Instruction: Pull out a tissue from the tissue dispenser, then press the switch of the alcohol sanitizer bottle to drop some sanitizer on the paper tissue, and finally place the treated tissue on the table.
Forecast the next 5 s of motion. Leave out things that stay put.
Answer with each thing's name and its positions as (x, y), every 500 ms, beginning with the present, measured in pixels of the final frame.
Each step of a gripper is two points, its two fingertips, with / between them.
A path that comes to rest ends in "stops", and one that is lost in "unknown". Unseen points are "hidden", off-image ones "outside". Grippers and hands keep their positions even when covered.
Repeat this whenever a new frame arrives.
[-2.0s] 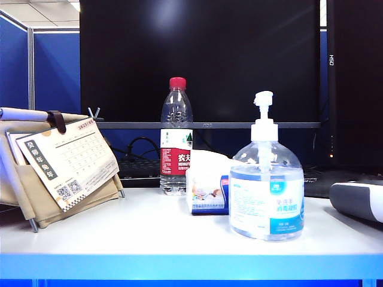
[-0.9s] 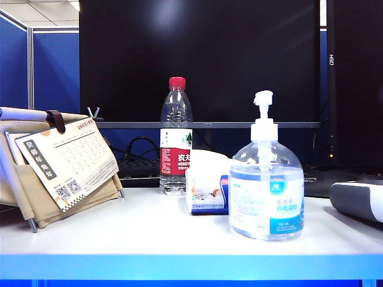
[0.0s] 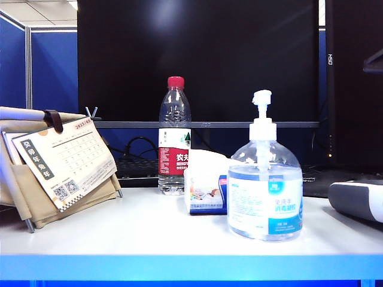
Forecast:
white paper tissue: (217, 164) (217, 164) (217, 164) (217, 164) (217, 164) (217, 164) (217, 164) (217, 164) (217, 163) (228, 144) (243, 128)
robot's left gripper: outside (70, 55)/(82, 36) (121, 57)/(133, 42) (160, 92)/(169, 76) (174, 128)/(187, 116) (181, 145)/(195, 135) (188, 166)/(202, 157) (197, 178)/(211, 170) (206, 162)/(209, 160) (230, 133)/(230, 132) (241, 99)/(241, 98)
robot's right gripper: (370, 62)/outside (361, 35)/outside outside/(369, 12) (342, 10)/(365, 30) (338, 21)/(361, 40) (338, 20)/(361, 39) (338, 20)/(361, 39) (338, 20)/(361, 39) (338, 23)/(361, 41) (333, 28)/(355, 48) (324, 46)/(345, 65)

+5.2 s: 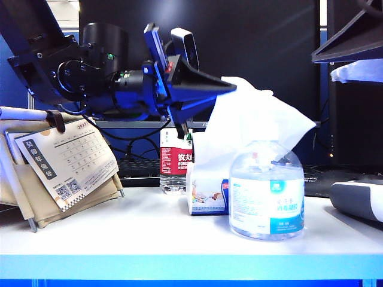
white paper tissue: (249, 124) (245, 106) (243, 90) (242, 76) (243, 72) (245, 71) (243, 74) (240, 77) (236, 78) stops
robot's left gripper: (241, 91)/(241, 90) (241, 63)/(241, 61) (246, 17)/(246, 15) outside outside outside (260, 6)/(260, 4) outside outside (247, 2)/(247, 0) (247, 2)/(247, 0)
robot's right gripper: (314, 52)/(334, 72) (307, 29)/(323, 52) (284, 33)/(300, 58) (275, 53)/(292, 74) (273, 38)/(290, 60) (267, 49)/(284, 70) (264, 29)/(280, 51) (242, 56)/(257, 74) (240, 53)/(248, 63) (248, 65)/(249, 65) (256, 58)/(257, 58)

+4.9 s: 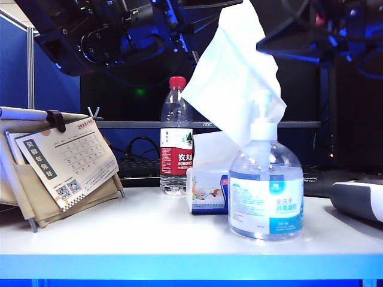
white paper tissue: (235, 78) (231, 75) (233, 75) (229, 69) (229, 72) (228, 73) (228, 74) (221, 73) (210, 73) (203, 73) (206, 74)
clear sanitizer pump bottle: (265, 175) (261, 175) (261, 175) (252, 174) (244, 174) (242, 174) (236, 173) stops
robot's left gripper: (247, 2)/(247, 0) outside outside outside outside outside outside outside (215, 3)/(215, 2) (217, 3)/(217, 2) (219, 3)/(218, 2)
robot's right gripper: (255, 47)/(255, 47) (254, 96)/(254, 96) (277, 13)/(277, 14) (257, 128)/(257, 128) (265, 10)/(265, 11) (224, 78)/(225, 79) (221, 63)/(221, 64) (224, 43)/(225, 44) (217, 87)/(218, 87) (228, 17)/(229, 18) (234, 33)/(235, 34)

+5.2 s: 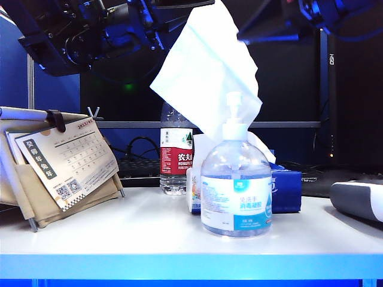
white paper tissue: (208, 74) (205, 73) (200, 72) (177, 56) (153, 40) (121, 51) (80, 63) (38, 75) (19, 87) (11, 68) (31, 82)
clear sanitizer pump bottle: (236, 173) (222, 174) stops
robot's left gripper: (219, 3)/(218, 1) (218, 2)/(218, 1) (212, 5)/(212, 3) (184, 9)/(184, 8) outside outside outside outside outside outside outside
robot's right gripper: (234, 31)/(234, 31) (206, 107)/(207, 107) outside (292, 18)/(293, 18) (324, 19)/(325, 20) (361, 7)/(362, 8) outside outside outside outside outside

